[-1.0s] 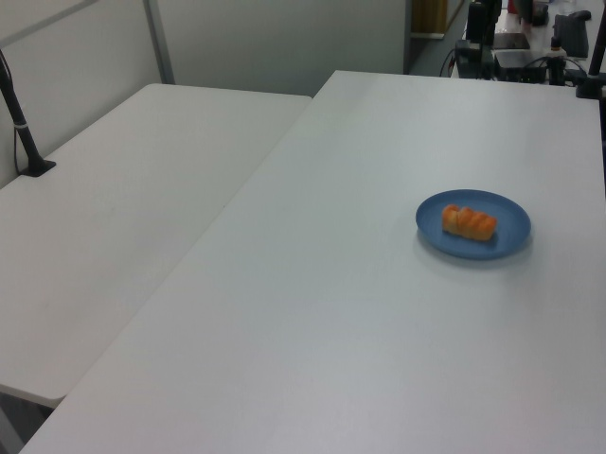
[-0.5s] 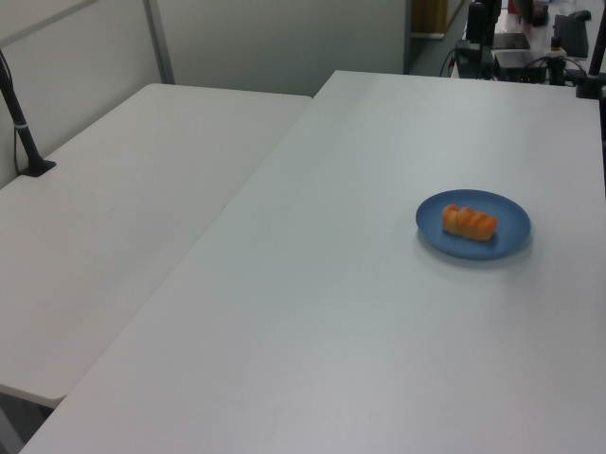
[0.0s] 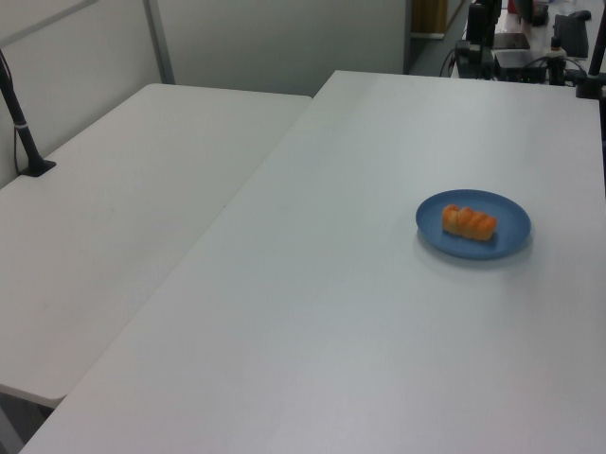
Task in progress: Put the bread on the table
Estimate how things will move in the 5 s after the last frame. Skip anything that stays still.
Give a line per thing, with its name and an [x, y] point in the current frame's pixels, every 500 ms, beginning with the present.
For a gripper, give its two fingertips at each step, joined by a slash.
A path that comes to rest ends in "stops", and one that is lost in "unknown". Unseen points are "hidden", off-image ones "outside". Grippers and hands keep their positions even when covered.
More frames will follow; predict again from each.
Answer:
golden bread roll: [469, 222] [469, 222] [469, 222] [469, 222] [469, 222] [469, 222] [470, 221] [468, 210] [465, 158] [457, 100] [430, 101]
gripper: [487, 47]/[475, 64] [509, 70]/[500, 88] [496, 117]/[485, 137] [486, 163]/[473, 184] [476, 195]/[463, 217] [474, 209]/[460, 230] [470, 218]/[463, 229] [469, 210]/[462, 219] [466, 155]/[459, 164] [459, 94]/[453, 102] [433, 99]/[426, 108]

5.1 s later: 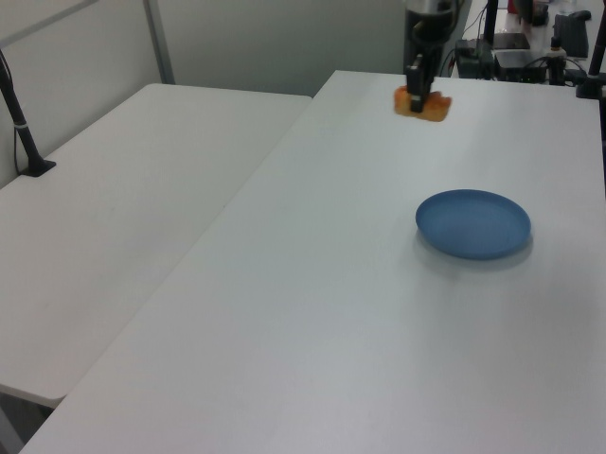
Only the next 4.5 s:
golden bread roll: [422, 104] [359, 144] [313, 192] [285, 239] [278, 263] [278, 271] stops
gripper: [422, 103]/[415, 111] [354, 138]/[347, 146] [310, 192]/[302, 201] [285, 234]/[278, 245] [282, 258]/[274, 271] [286, 256]/[274, 275] [280, 240]/[265, 263] [303, 179]/[286, 199] [393, 116]/[379, 138] [463, 62]/[453, 81]

